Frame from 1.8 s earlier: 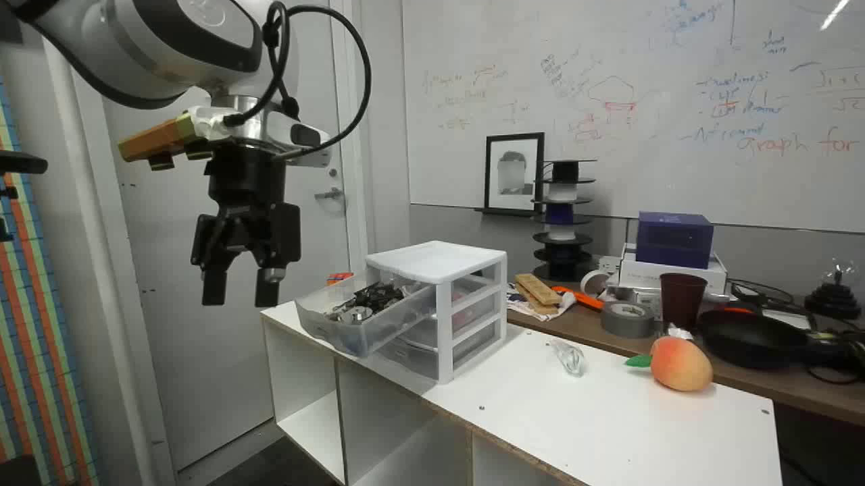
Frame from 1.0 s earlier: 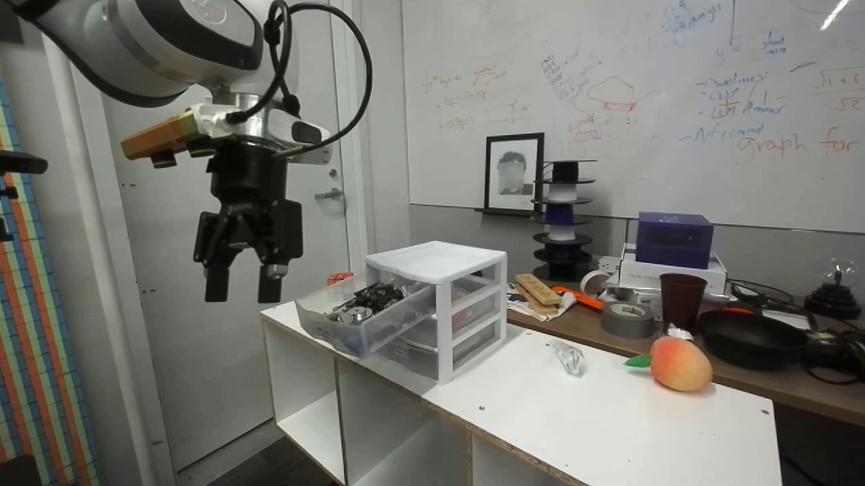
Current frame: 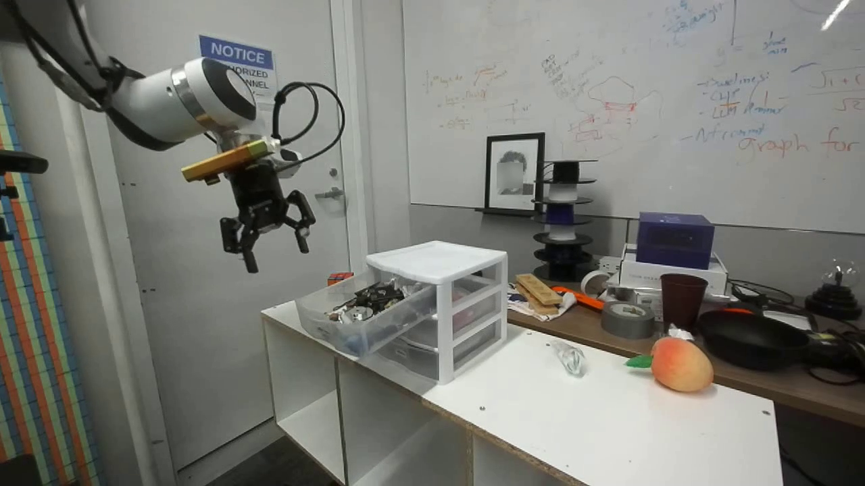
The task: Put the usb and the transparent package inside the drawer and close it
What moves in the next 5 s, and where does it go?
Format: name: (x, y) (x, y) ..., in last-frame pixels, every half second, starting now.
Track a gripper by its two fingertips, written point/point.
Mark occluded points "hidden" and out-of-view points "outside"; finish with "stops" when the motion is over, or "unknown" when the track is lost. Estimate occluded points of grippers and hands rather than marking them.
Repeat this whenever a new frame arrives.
small usb stick: hidden hidden hidden hidden hidden hidden hidden hidden (334, 282) (329, 247) (321, 214)
gripper: (302, 255)/(254, 273) (348, 292)/(310, 312) (371, 299)/(339, 317) (363, 302)/(330, 316) (362, 311)/(325, 322) (361, 321)/(328, 329) (347, 331)/(335, 333) (346, 331)/(334, 333) (343, 300)/(331, 303) (336, 249)/(325, 253) (333, 218)/(321, 222)

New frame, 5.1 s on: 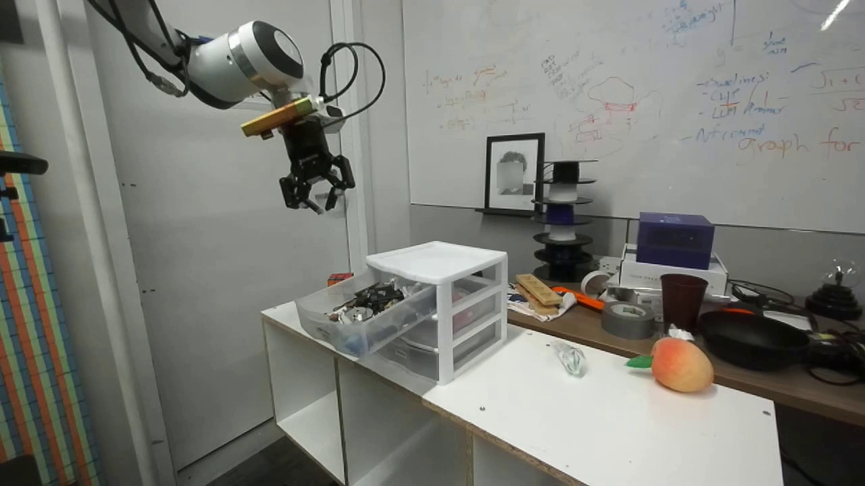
small usb stick: (320, 211) (332, 242) (373, 290) (371, 305) stops
gripper: (333, 216)/(321, 221) (343, 251)/(330, 254) (383, 297)/(370, 298) (387, 289)/(352, 293) (382, 269)/(335, 275) (437, 240)/(383, 245) (539, 200)/(461, 214) (587, 239)/(513, 235) (647, 286)/(568, 272) (642, 277)/(564, 264) (626, 285)/(549, 276)

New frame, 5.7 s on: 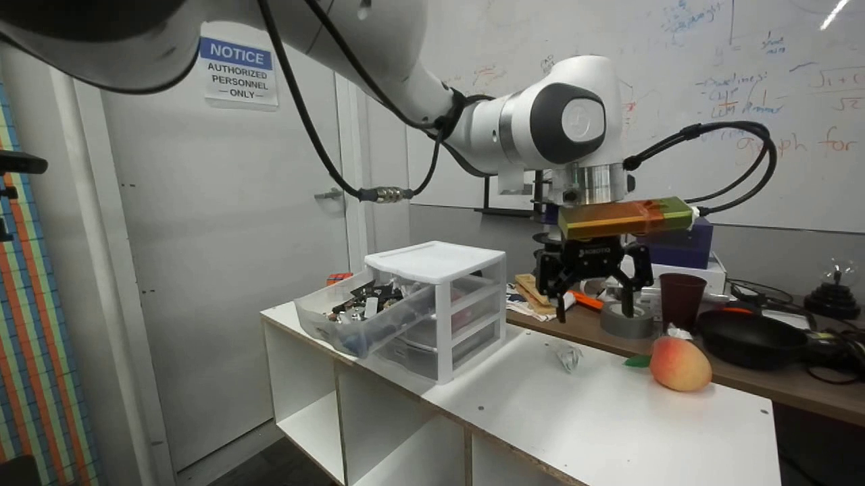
transparent plastic package: (569, 358) (569, 358) (569, 358) (574, 361) (579, 333) (583, 290) (587, 247) (539, 240) (488, 226) (406, 214) (357, 243)
gripper: (625, 317)/(563, 322) (604, 330)/(557, 341) (574, 355)/(537, 365) (572, 361)/(558, 366) (586, 365)/(580, 367) (625, 304)/(618, 306) (603, 250)/(596, 251) (545, 248)/(539, 251) (497, 229)/(491, 233) (413, 216)/(406, 219) (367, 249)/(360, 252)

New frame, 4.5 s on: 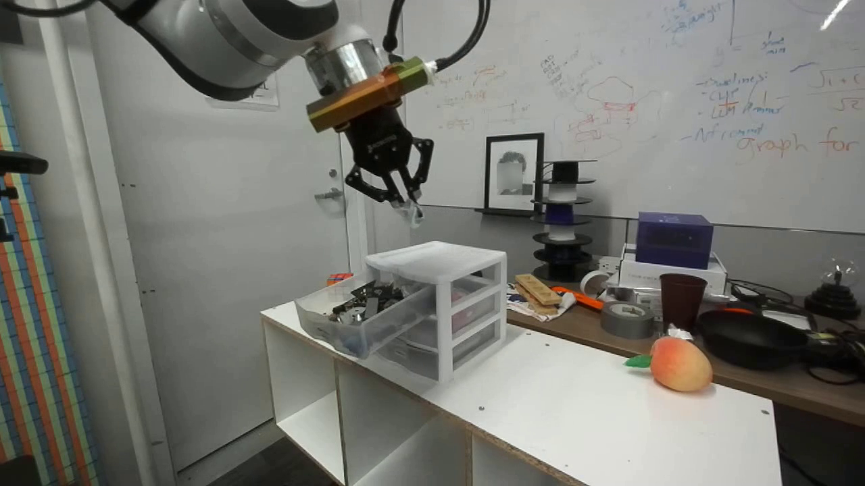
transparent plastic package: (409, 212) (356, 239) (368, 296) (372, 295) (376, 294) (376, 294) (376, 294) (376, 294) (377, 294) (381, 292) (392, 289)
translucent plastic drawer: (370, 309) (370, 309) (370, 309) (370, 309) (370, 309) (370, 309) (370, 309) (370, 309) (371, 309) (380, 305) (404, 297)
gripper: (420, 217)/(413, 220) (367, 244)/(359, 246) (377, 301)/(370, 302) (380, 288)/(365, 291) (396, 275)/(349, 286) (378, 258)/(319, 271) (298, 297)/(246, 300) (259, 360)/(229, 346) (285, 371)/(276, 362) (310, 366)/(309, 365) (354, 344)/(352, 344)

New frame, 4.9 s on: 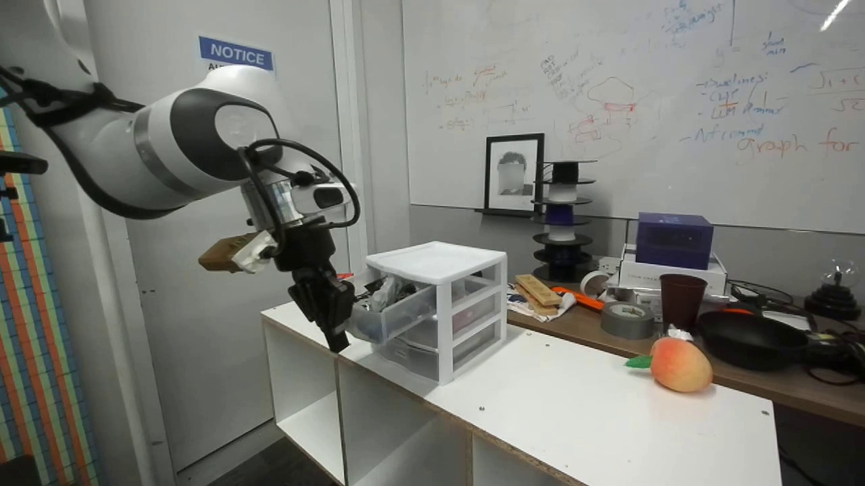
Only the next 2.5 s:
translucent plastic drawer: (397, 300) (421, 290) (435, 281) stops
gripper: (341, 348)/(339, 347) (385, 336)/(382, 336) (406, 316)/(403, 315) (400, 315)/(396, 314) (368, 274)/(361, 275) (352, 208)/(316, 216)

